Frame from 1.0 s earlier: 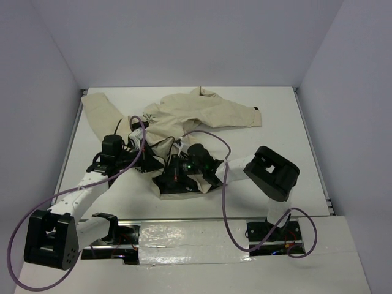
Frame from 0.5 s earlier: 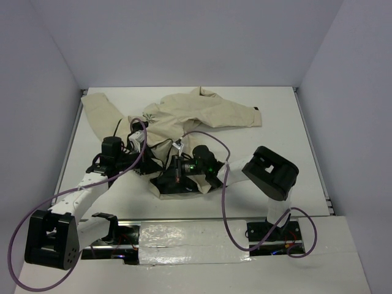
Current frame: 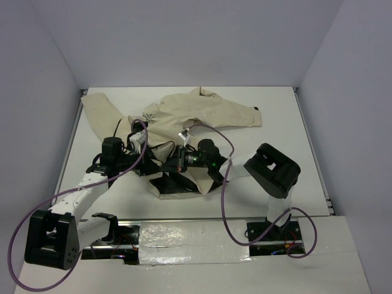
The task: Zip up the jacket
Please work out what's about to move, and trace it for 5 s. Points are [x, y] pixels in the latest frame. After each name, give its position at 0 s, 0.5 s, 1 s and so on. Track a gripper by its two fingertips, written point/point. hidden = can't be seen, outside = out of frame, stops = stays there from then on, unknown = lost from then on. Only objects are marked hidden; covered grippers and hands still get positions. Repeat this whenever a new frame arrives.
beige jacket with black zipper: [174, 136] [174, 136] [174, 136] [174, 136] [174, 136] [174, 136] [174, 136] [174, 135] [175, 137] [180, 133] [187, 131]
robot's left gripper: [161, 169]/[161, 169] [162, 170]/[162, 170] [162, 171]/[162, 171] [162, 172]/[162, 172] [162, 172]/[162, 172] [159, 172]/[162, 173] [162, 174]/[162, 174] [159, 164]/[159, 164] [149, 166]/[149, 166] [131, 124]/[131, 124] [88, 137]/[88, 137]
robot's right gripper: [159, 168]/[159, 168] [162, 158]/[162, 158] [168, 158]/[171, 157] [165, 160]/[169, 159] [165, 159]/[166, 159] [163, 159]/[163, 159] [161, 158]/[161, 158] [152, 133]/[152, 133] [157, 112]/[157, 112] [186, 66]/[186, 66] [251, 69]/[251, 69]

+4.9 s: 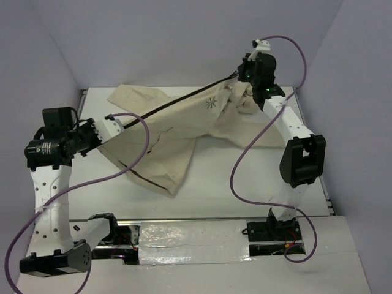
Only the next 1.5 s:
beige jacket with black zipper: [186, 129] [191, 136] [194, 138] [195, 138]
robot's left gripper: [94, 137]/[94, 137] [98, 133]/[98, 133] [63, 106]/[88, 116] [63, 126]/[87, 125]
robot's right gripper: [241, 67]/[241, 67] [270, 80]/[270, 80] [287, 59]/[310, 62] [282, 88]/[301, 97]

